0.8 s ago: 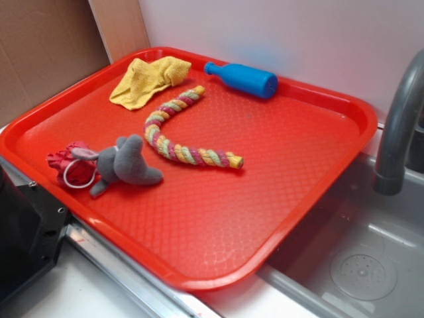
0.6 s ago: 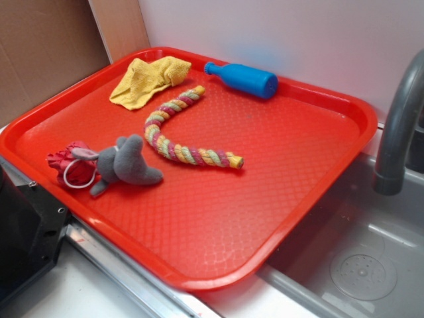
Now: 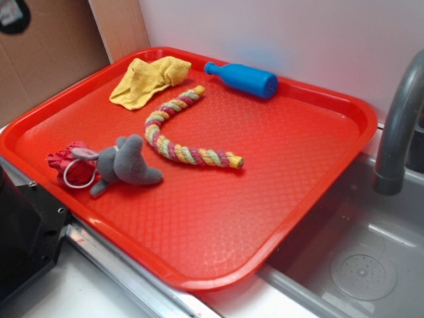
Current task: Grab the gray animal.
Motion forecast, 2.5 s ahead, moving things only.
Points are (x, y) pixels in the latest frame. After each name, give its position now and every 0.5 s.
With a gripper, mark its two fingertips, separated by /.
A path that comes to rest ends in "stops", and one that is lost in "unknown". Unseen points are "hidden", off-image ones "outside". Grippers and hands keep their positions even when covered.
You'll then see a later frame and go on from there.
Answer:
gray plush animal: (122, 164) (122, 164) (122, 164) (126, 162) (129, 160) (130, 161)
robot's right gripper: (6, 0)/(29, 18) (60, 44)/(65, 79) (116, 91)/(116, 130) (137, 131)/(130, 170) (137, 153)/(128, 185) (139, 158)/(134, 179)

